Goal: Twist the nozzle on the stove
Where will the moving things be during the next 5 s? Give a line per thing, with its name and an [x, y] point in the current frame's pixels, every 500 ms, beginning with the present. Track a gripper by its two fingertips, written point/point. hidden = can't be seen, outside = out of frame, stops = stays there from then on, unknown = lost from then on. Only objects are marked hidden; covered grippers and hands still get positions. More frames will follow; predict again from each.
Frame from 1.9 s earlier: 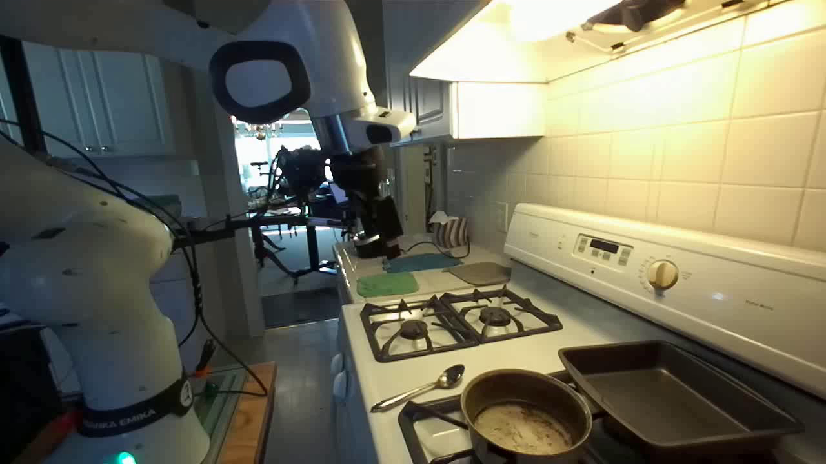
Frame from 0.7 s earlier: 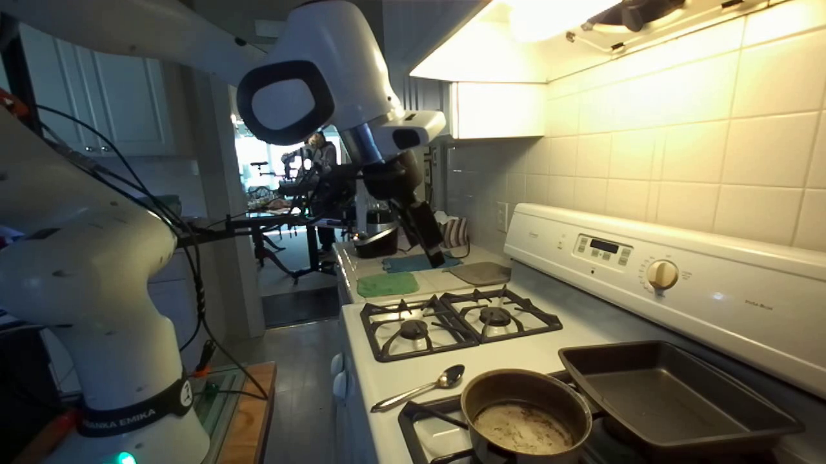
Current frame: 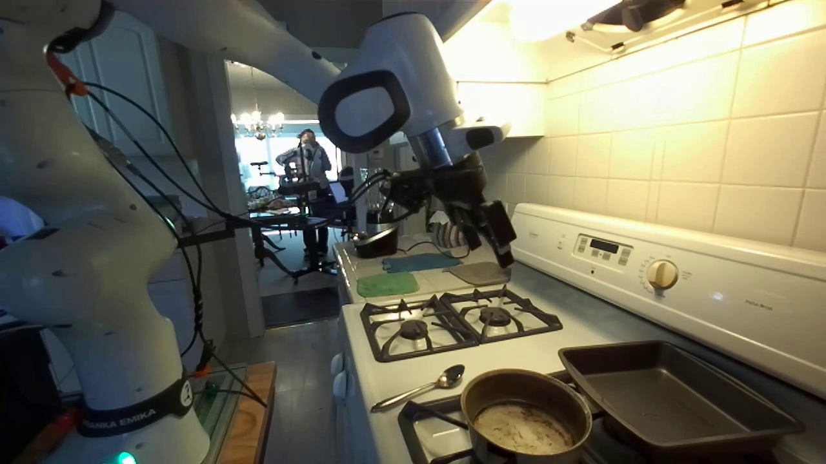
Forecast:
gripper: [506, 265]/[477, 249] [563, 260]/[527, 250] [611, 258]/[570, 249] [643, 261]/[600, 253] [647, 263]/[603, 255] [650, 267]/[606, 257] [643, 275]/[600, 264] [661, 277]/[614, 267] [666, 275]/[622, 266] [668, 275]/[635, 269] [664, 274]/[653, 272]

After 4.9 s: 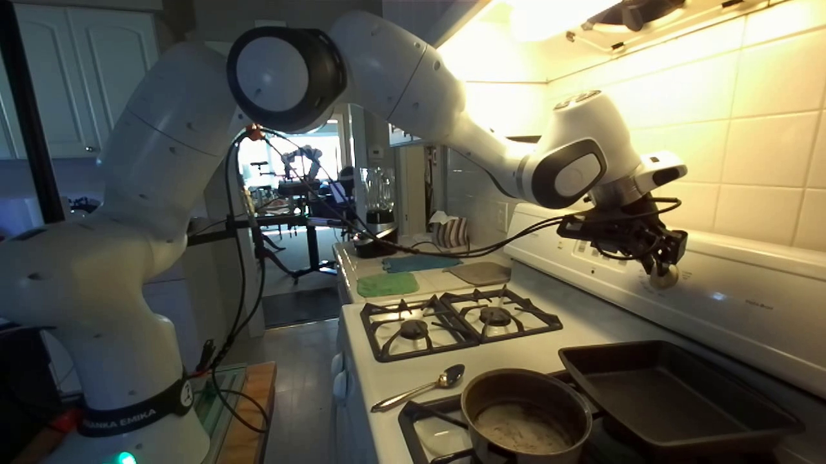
gripper: [665, 274]/[653, 272] [662, 273]/[654, 272] [662, 273]/[654, 272] [662, 271]/[653, 272] [661, 270]/[653, 273] [660, 270]/[653, 273] [660, 269]/[652, 273] [659, 269]/[652, 273] [654, 266]/[630, 282] [637, 252]/[599, 278] [636, 230]/[595, 254]

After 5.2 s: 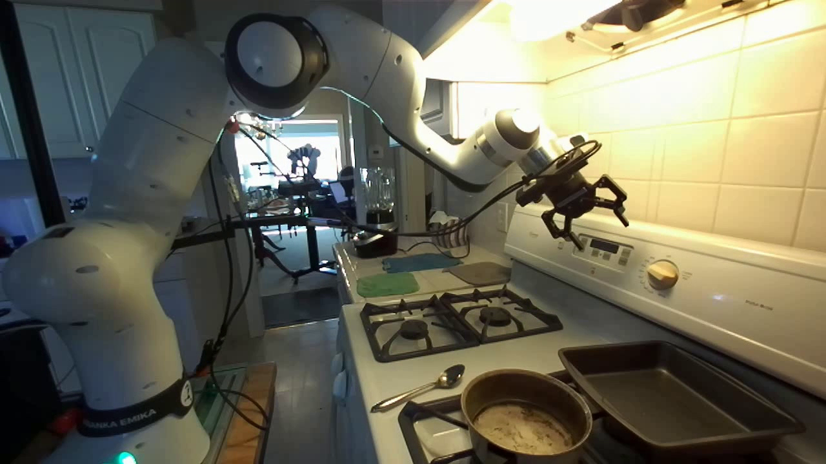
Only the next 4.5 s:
gripper: [626, 225]/[585, 247] [600, 225]/[561, 237] [597, 223]/[561, 229] [583, 242]/[550, 240] [572, 242]/[543, 235] [549, 241]/[524, 230] [534, 246]/[512, 234] [520, 247]/[498, 235] [500, 244]/[480, 231] [479, 241]/[462, 228]

